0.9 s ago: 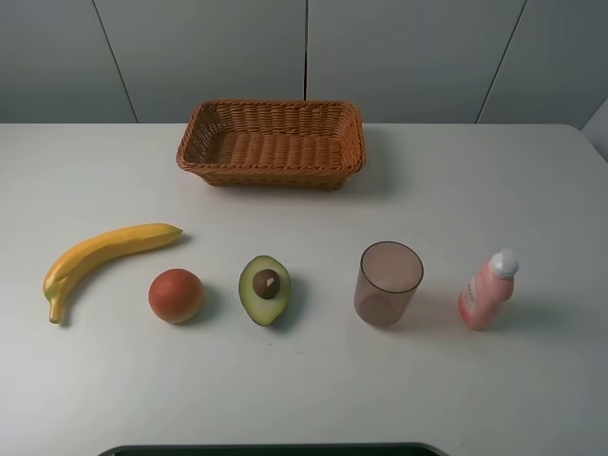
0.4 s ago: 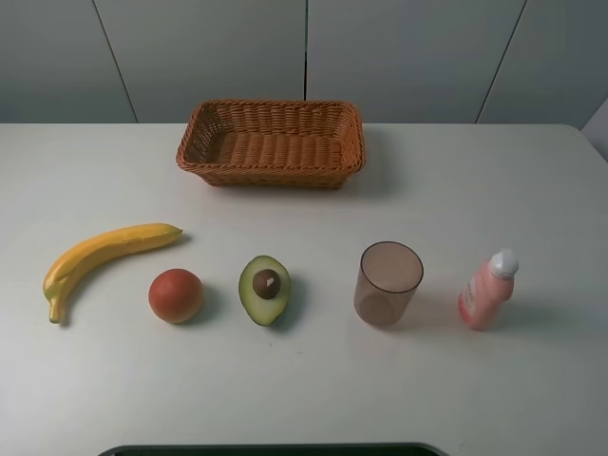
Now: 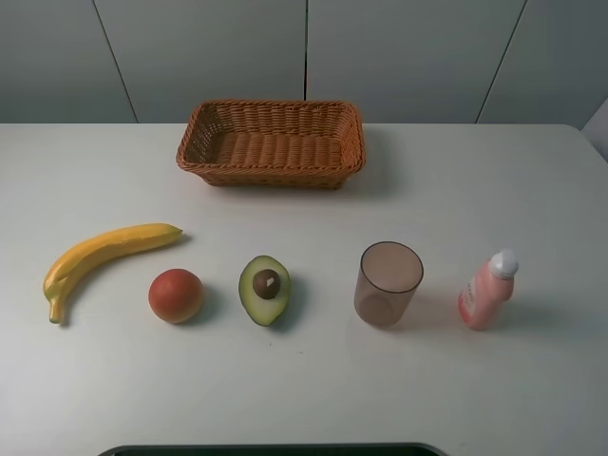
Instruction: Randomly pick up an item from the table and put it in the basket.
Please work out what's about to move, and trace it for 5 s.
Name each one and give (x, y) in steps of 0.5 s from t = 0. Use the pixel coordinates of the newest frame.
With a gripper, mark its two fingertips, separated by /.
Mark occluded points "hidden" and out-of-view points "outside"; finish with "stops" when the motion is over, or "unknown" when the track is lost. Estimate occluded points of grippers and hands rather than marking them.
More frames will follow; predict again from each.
avocado half: (264, 290) (264, 290) (264, 290) (264, 290) (264, 290) (264, 290) (264, 290) (264, 290) (263, 292) (264, 228) (274, 145)
black robot gripper: outside outside outside outside outside outside (221, 302)/(302, 275) (224, 307)/(301, 281) (231, 308)/(293, 287) (238, 240)/(287, 224) (247, 155)/(297, 141)

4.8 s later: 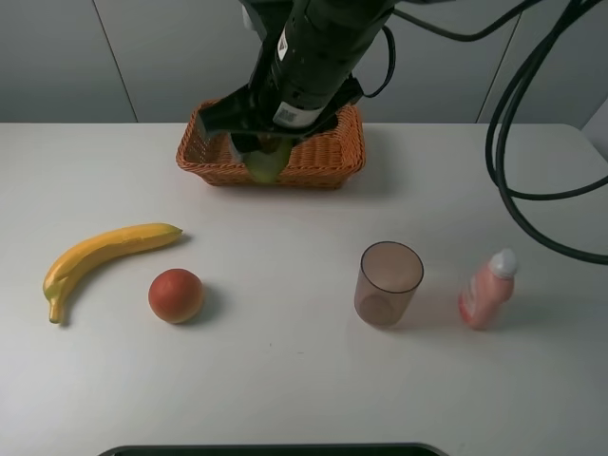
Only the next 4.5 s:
avocado half: (267, 149) (282, 141) (297, 133) (308, 119) (312, 130) (315, 141) stops
black robot gripper: (237, 160)/(291, 144) (258, 150)/(303, 137) (278, 141)/(316, 129) (285, 100)/(342, 79) outside outside outside outside outside outside

